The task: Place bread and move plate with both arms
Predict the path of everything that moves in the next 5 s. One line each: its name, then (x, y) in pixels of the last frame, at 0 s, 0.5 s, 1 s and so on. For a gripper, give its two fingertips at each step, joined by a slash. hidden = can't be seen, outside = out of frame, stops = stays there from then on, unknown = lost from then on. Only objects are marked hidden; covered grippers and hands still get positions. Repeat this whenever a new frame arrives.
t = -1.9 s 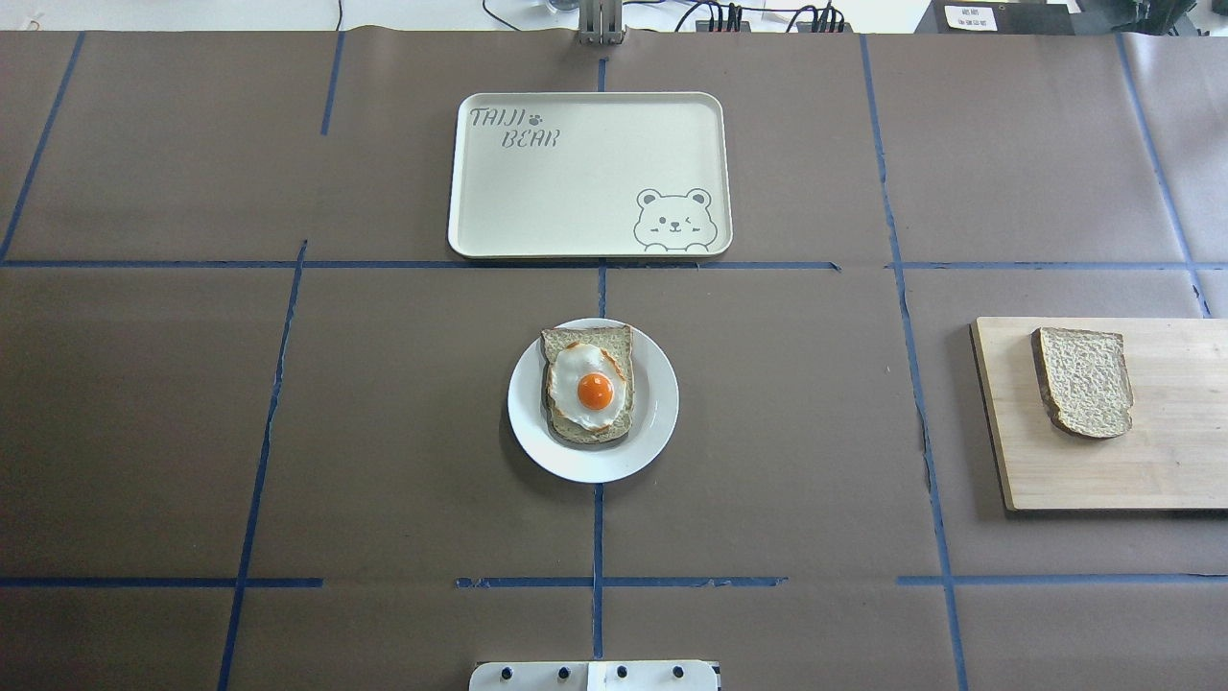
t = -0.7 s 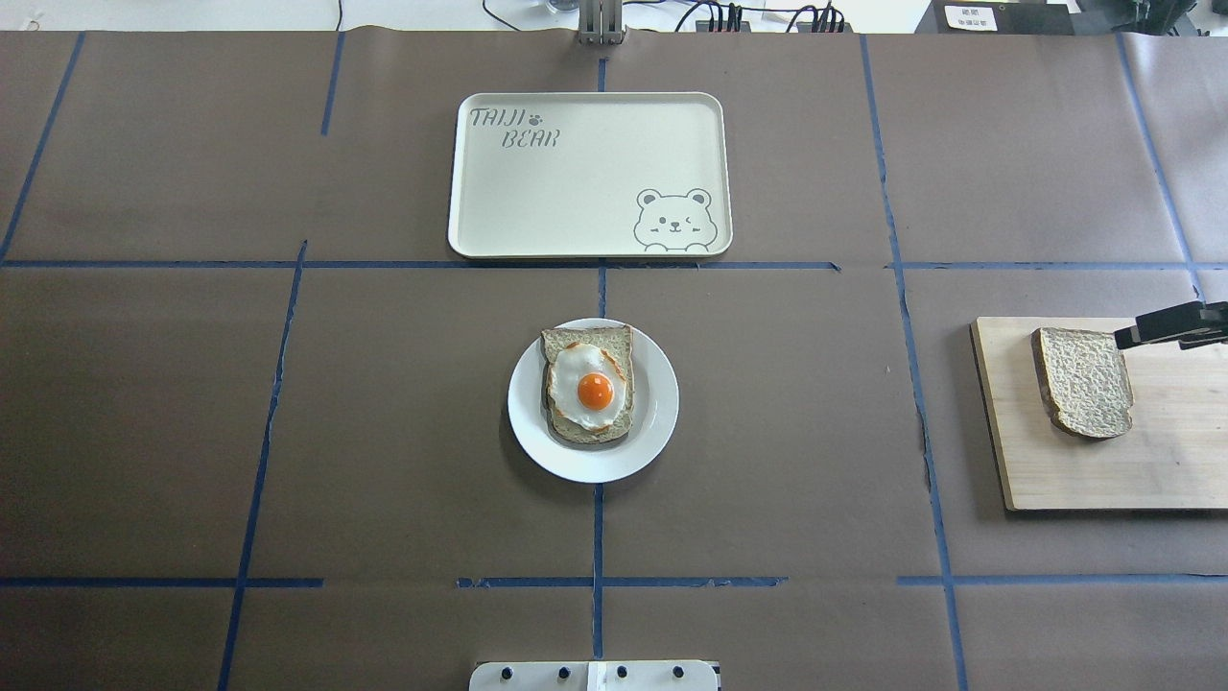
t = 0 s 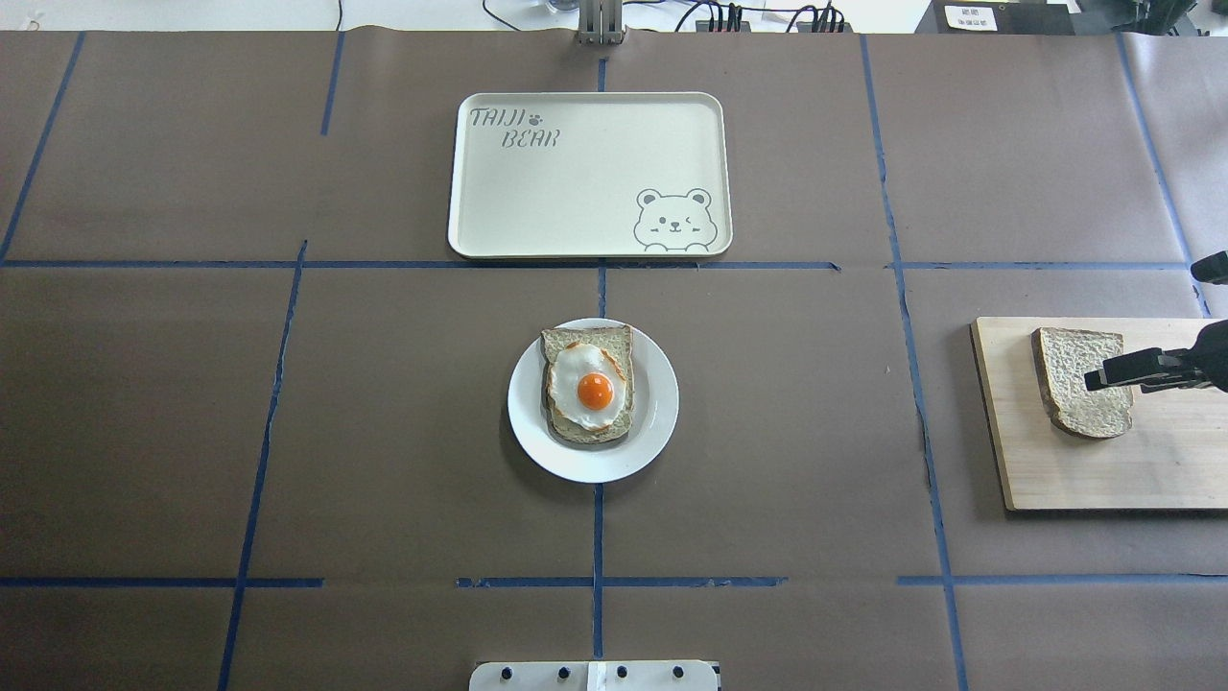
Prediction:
plain bread slice: (1084, 382) (1084, 382) (1077, 383) (1064, 386) (1050, 387) (1013, 371) (947, 325) (807, 317) (652, 335) (578, 352) (579, 371)
robot's right gripper: (1086, 382)/(1137, 383) (1089, 398)/(1137, 399) (1085, 400)/(1127, 401) (1098, 401)/(1103, 401) (1094, 398)/(1096, 398) (1068, 382)/(1071, 382) (960, 313)/(961, 313) (784, 328)/(786, 329) (650, 356)/(652, 357) (608, 371)/(610, 371) (614, 393)/(617, 394)

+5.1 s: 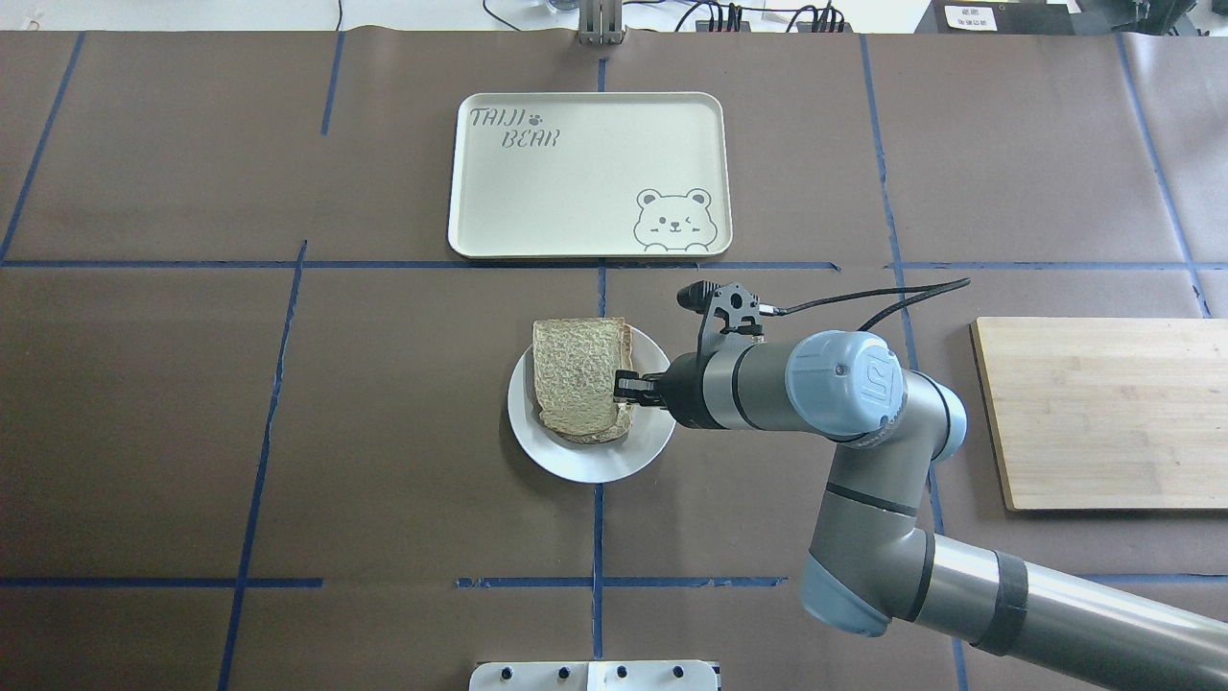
robot's left gripper: outside outside outside outside outside (73, 286)/(130, 291) (281, 331)/(335, 308) (438, 377)/(479, 345) (491, 395)/(528, 365) (514, 412)/(541, 393) (517, 415)/(539, 399)
robot's right gripper: (616, 395)/(622, 396) (648, 346)/(701, 356) (783, 257)/(856, 257) (1015, 220)/(1087, 197) outside outside stops

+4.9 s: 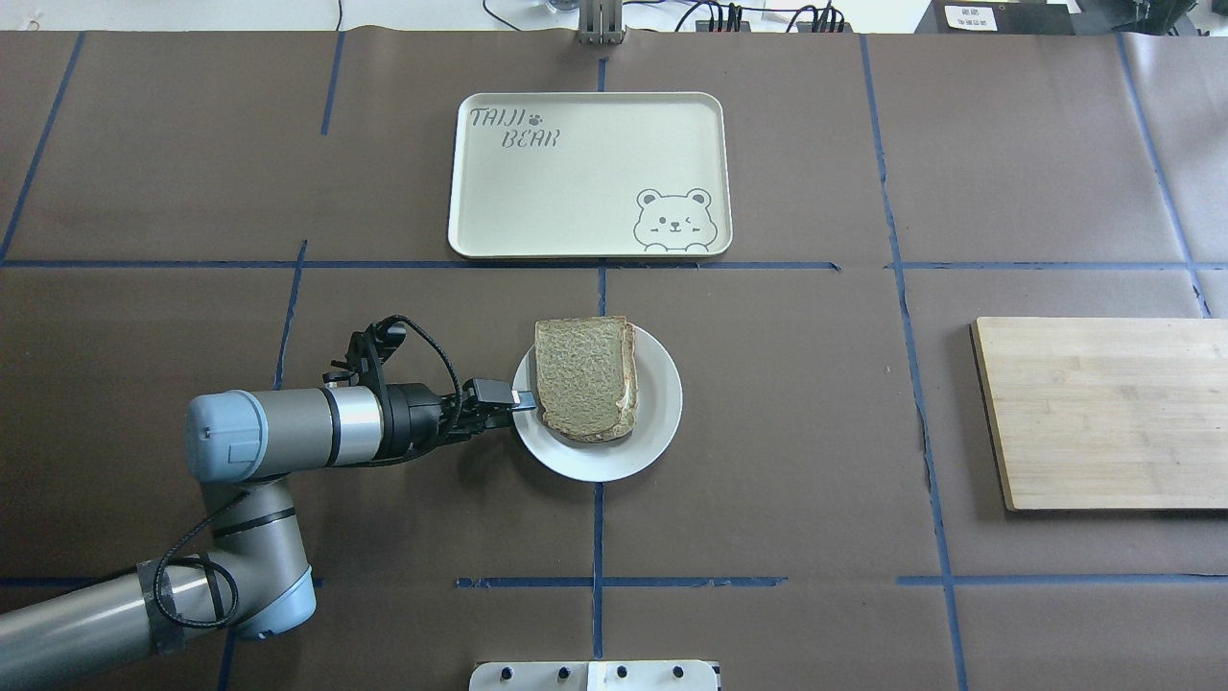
plain bread slice: (581, 376) (581, 376) (582, 375) (589, 376) (579, 327) (573, 212) (583, 151) (587, 137) stops
white round plate: (597, 399) (597, 399) (599, 398) (604, 399) (602, 350) (598, 232) (605, 170) (607, 155) stops
bread slice with fried egg: (591, 384) (591, 384) (591, 382) (598, 384) (591, 337) (586, 222) (594, 160) (596, 146) stops
robot's left gripper: (516, 415)/(538, 399) (527, 416)/(544, 405) (549, 419)/(553, 416) (556, 416)/(558, 415) (554, 372)/(556, 370) (557, 264)/(558, 261) (580, 197)/(581, 195) (573, 186)/(577, 176) (497, 207)/(519, 153) (389, 201)/(430, 154) (221, 223)/(291, 216)

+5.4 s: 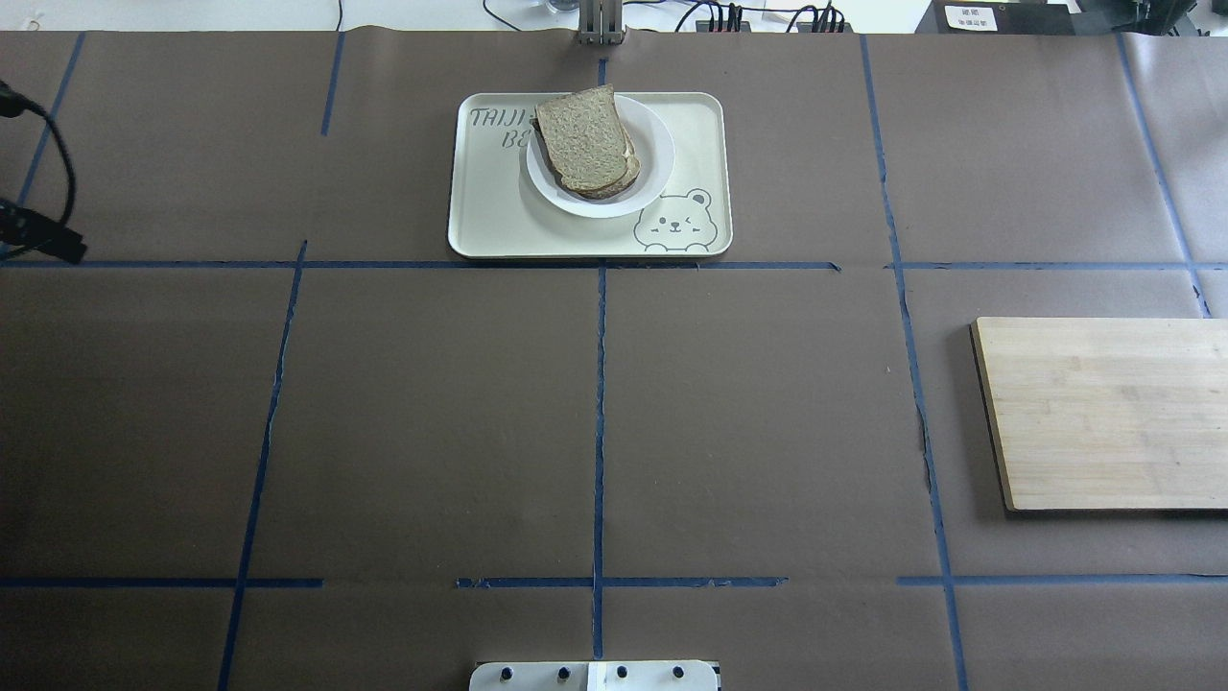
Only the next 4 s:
robot's left gripper: (0, 219)/(81, 249) outside outside outside outside outside stops

